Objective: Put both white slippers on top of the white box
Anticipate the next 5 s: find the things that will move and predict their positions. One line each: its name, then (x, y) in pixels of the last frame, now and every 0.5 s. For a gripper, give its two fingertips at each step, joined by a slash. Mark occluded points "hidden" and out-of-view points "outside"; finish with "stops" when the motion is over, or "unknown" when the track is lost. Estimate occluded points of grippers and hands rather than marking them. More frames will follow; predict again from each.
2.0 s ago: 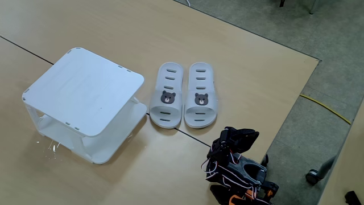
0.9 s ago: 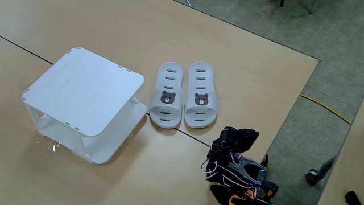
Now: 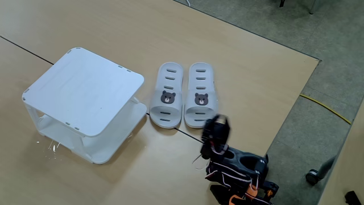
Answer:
white slipper with bear face: (167, 95) (167, 95) (167, 95) (167, 95) (167, 95) (167, 95) (168, 90) (169, 76) (168, 50) (175, 35) (114, 80)
black robot gripper: (226, 117)/(219, 114) (156, 115)/(155, 118) (154, 136)/(154, 139) (181, 117)/(180, 121) (174, 104)/(171, 112) (168, 98)/(164, 107) (170, 86)/(169, 98) (172, 69)/(171, 81) (173, 44)/(172, 51) (182, 32)/(181, 39) (128, 72)/(128, 77)

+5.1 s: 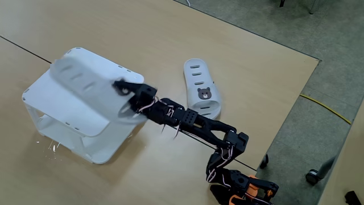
white slipper with bear face: (98, 92) (85, 104) (70, 98) (68, 102) (70, 106) stops
black robot gripper: (114, 82)/(114, 87) (95, 91)/(98, 96) (79, 86)/(83, 92) (76, 88)/(81, 100) (84, 89)/(89, 106) (109, 91)/(111, 108) (145, 85)/(144, 95) (164, 77)/(161, 80) (168, 97)/(167, 100) (177, 106)/(176, 112) (190, 100)/(188, 110)

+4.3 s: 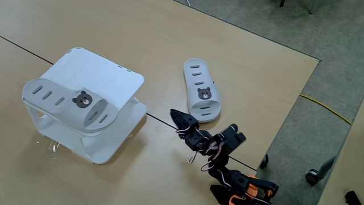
white slipper with bear face: (201, 91) (201, 91) (201, 91) (201, 88) (201, 84) (201, 80) (198, 51) (187, 32) (142, 50) (121, 58) (99, 65)
black robot gripper: (171, 109)/(171, 113) (185, 102)/(183, 111) (199, 96)/(196, 108) (204, 88)/(201, 101) (205, 78)/(202, 89) (205, 69)/(203, 78) (203, 40)/(201, 48) (192, 23)/(191, 30) (142, 40)/(144, 46) (121, 48)/(123, 54) (99, 55)/(103, 63)

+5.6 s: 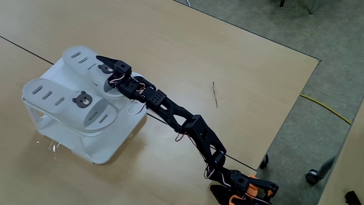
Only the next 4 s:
black robot gripper: (96, 56)/(99, 73) (98, 66)/(102, 74) (104, 67)/(108, 84) (117, 72)/(121, 92) (150, 69)/(151, 82) (194, 59)/(189, 60) (220, 80)/(215, 79) (242, 110)/(237, 108) (259, 133)/(255, 131)

